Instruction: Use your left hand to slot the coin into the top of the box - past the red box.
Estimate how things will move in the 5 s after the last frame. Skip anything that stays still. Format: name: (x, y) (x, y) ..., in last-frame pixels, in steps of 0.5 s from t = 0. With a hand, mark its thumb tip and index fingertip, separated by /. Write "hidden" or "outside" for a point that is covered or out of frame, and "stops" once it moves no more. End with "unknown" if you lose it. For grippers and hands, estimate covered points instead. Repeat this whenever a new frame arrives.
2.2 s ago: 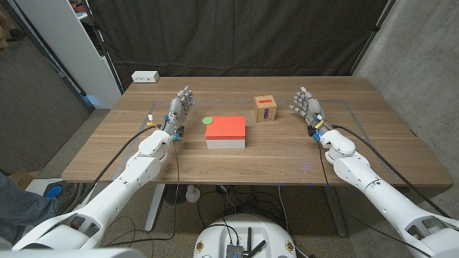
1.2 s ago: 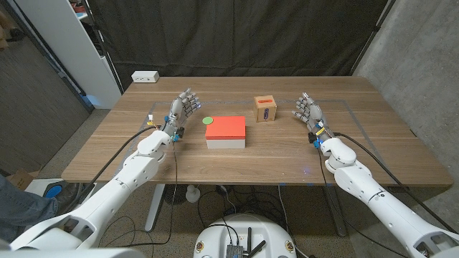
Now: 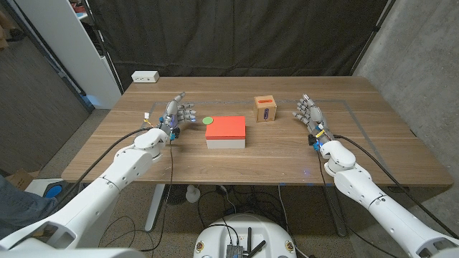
left robot hand: (184, 92)/(194, 105) (186, 97)/(194, 109) (189, 105)/(195, 113) (192, 113)/(196, 116) (190, 118)/(193, 120) (188, 121)/(191, 124) (189, 124)/(191, 128) (193, 124)/(195, 129) (197, 120)/(199, 126) (200, 117)/(203, 124) (201, 119)/(204, 125)
right robot hand: (305, 95)/(300, 100) (306, 95)/(301, 101) (307, 97)/(303, 103) (308, 100)/(304, 105) (307, 102)/(304, 107) (307, 102)/(303, 107) (307, 100)/(303, 105) (310, 101)/(305, 106) stops

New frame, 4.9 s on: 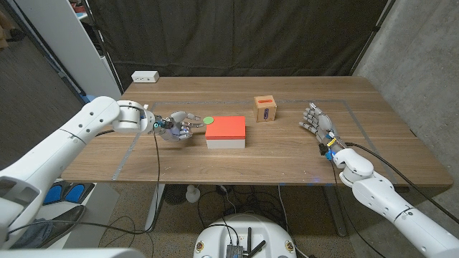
green coin: (208, 120) (208, 120) (208, 120) (208, 120) (208, 120) (208, 119) (207, 117) (207, 114) (207, 111) (209, 105) (213, 98)
left robot hand: (201, 119)/(204, 125) (200, 119)/(203, 125) (201, 118)/(204, 124) (204, 118)/(206, 122) (205, 118)/(206, 122) (205, 117)/(205, 120) (204, 117)/(205, 119) (203, 116)/(204, 117) (203, 113)/(204, 114) (205, 106)/(206, 108) (209, 99)/(210, 100)
right robot hand: (311, 103)/(306, 109) (311, 105)/(306, 110) (311, 105)/(306, 110) (311, 106)/(306, 111) (311, 107)/(307, 112) (312, 108)/(308, 113) (314, 108)/(309, 114) (315, 109)/(310, 115) (316, 108)/(312, 113) (318, 108)/(314, 112) (320, 108)/(315, 111)

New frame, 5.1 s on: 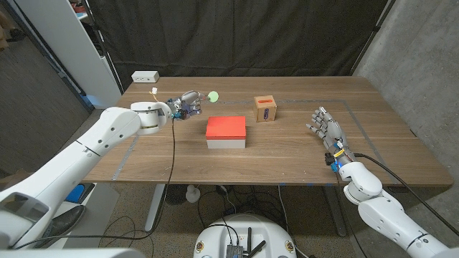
green coin: (213, 97) (217, 91) (225, 87) (232, 83) (239, 81) (246, 78) (252, 78) hidden hidden hidden hidden
left robot hand: (209, 97)/(210, 99) (213, 91)/(214, 93) (221, 87)/(222, 88) (228, 82)/(229, 84) (236, 79)/(237, 81) (243, 77)/(243, 79) (251, 76)/(249, 78) (257, 77)/(254, 79) (259, 79)/(256, 80) (259, 82)/(257, 82) (260, 84)/(258, 84)
right robot hand: (321, 108)/(316, 111) (322, 108)/(316, 112) (325, 110)/(319, 113) (327, 111)/(321, 115) (329, 112)/(322, 116) (330, 113)/(323, 116) (332, 114)/(325, 117) (333, 114)/(326, 118) stops

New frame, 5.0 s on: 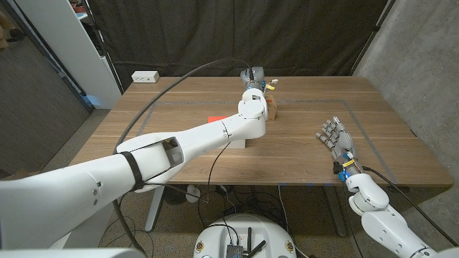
left robot hand: (260, 85)/(258, 84) (260, 87)/(258, 86) (261, 89)/(258, 88) (261, 91)/(259, 89) (262, 92)/(260, 91) (262, 93)/(260, 92) (262, 94)/(260, 93) (262, 95)/(260, 94) (263, 96)/(261, 95) stops

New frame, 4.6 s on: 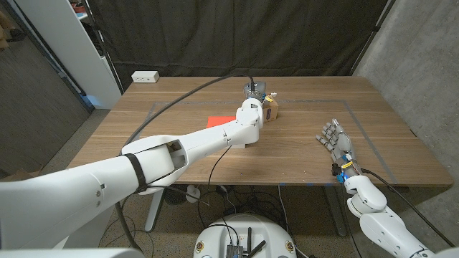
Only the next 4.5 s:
left robot hand: (263, 99)/(261, 97) (263, 99)/(261, 97) (264, 99)/(261, 97) (265, 99)/(260, 97) (267, 95)/(260, 93) (270, 87)/(257, 87) (260, 86)/(253, 82) (246, 91)/(240, 86) (233, 96)/(226, 89) (220, 100)/(213, 93)
right robot hand: (334, 119)/(327, 123) (333, 119)/(326, 123) (333, 119)/(327, 123) (333, 120)/(327, 123) (333, 118)/(327, 122) (334, 116)/(328, 120) (331, 113)/(325, 117) (323, 111)/(317, 114) (315, 108)/(310, 111) (307, 106)/(302, 108)

